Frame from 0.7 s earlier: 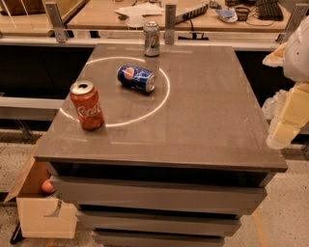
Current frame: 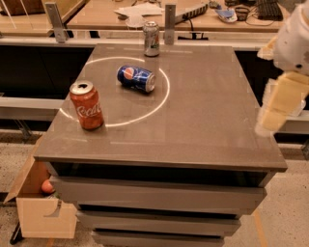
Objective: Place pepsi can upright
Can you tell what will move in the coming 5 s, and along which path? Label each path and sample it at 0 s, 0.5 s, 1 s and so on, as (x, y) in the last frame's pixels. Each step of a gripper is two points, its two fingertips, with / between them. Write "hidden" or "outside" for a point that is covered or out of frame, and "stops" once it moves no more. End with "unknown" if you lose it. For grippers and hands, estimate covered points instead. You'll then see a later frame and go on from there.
blue pepsi can: (137, 79) (137, 79) (137, 79) (137, 79) (137, 79) (137, 79) (137, 79) (137, 79) (138, 75) (138, 66) (142, 61)
robot gripper: (263, 132)/(259, 55) (232, 112)/(236, 47) (202, 93)/(212, 40) (177, 79)/(191, 36) (161, 77)/(176, 39) (144, 81)/(163, 46) (126, 84)/(151, 54) (115, 88)/(140, 62) (120, 81)/(137, 61) (123, 66)/(136, 52) (131, 60)/(141, 45)

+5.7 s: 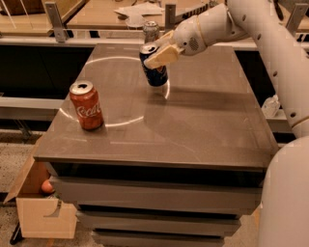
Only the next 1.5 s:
blue pepsi can: (154, 65) (152, 70) (154, 75) (155, 75)
robot gripper: (146, 65)/(154, 45) (146, 69)/(154, 50) (150, 74)/(158, 56) (172, 81)/(184, 52)

